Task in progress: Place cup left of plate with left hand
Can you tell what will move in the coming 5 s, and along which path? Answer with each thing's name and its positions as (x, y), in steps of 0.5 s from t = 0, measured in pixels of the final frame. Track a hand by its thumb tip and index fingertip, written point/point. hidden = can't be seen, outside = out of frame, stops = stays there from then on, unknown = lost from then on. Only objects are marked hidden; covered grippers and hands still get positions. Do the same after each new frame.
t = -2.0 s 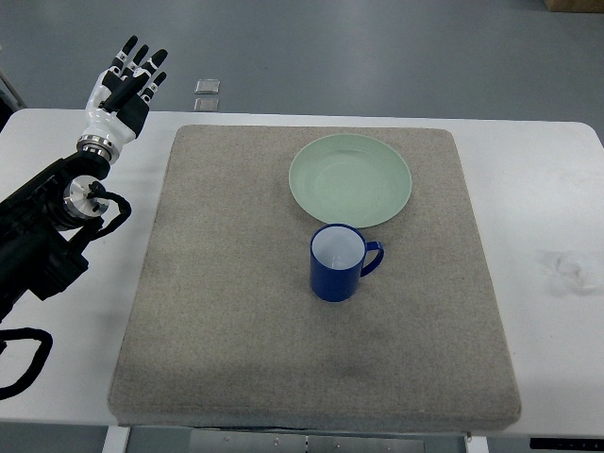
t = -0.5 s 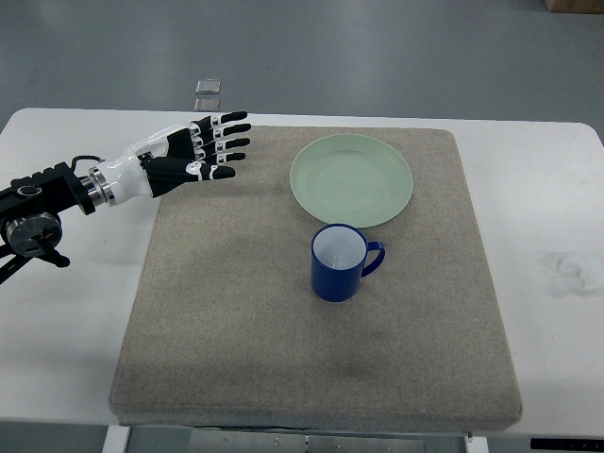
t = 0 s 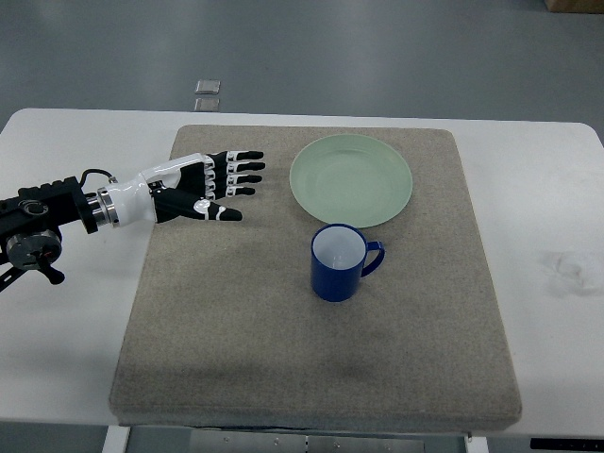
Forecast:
blue mug with white interior: (342, 262) (342, 262) (342, 262) (342, 262) (342, 262) (342, 262) (342, 262) (342, 262) (342, 262) (339, 267) (328, 219)
black and white robot hand: (241, 216)/(262, 155) (269, 252)/(299, 186) (292, 271)/(323, 202) (315, 285)/(346, 216) (329, 286)/(358, 217) (338, 285)/(365, 216) (341, 285)/(368, 216) (342, 285)/(368, 217) (344, 286)/(371, 223) (347, 284)/(370, 242) (338, 233)/(356, 191)

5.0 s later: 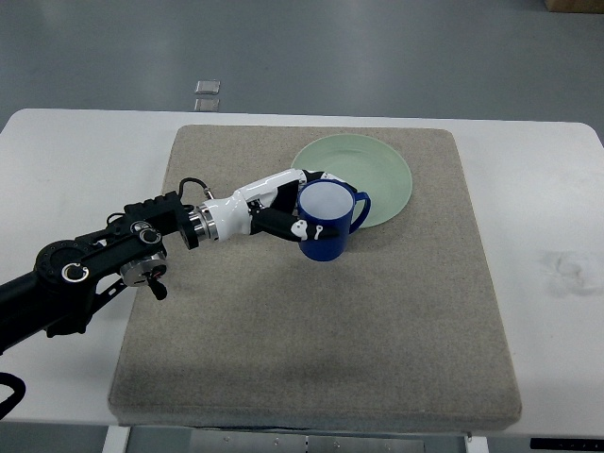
blue mug with white interior: (328, 219) (248, 163) (212, 154) (191, 150) (191, 154) (196, 157) (201, 160) stops
black and white robot hand: (339, 233)/(357, 192) (265, 171)/(268, 130) (231, 156)/(221, 118) (211, 149)/(194, 113) (211, 153)/(193, 117) (216, 158)/(195, 113) (222, 163)/(198, 109) (212, 141)/(187, 94) (190, 97)/(161, 66) (168, 53)/(135, 40) (172, 52)/(141, 37)

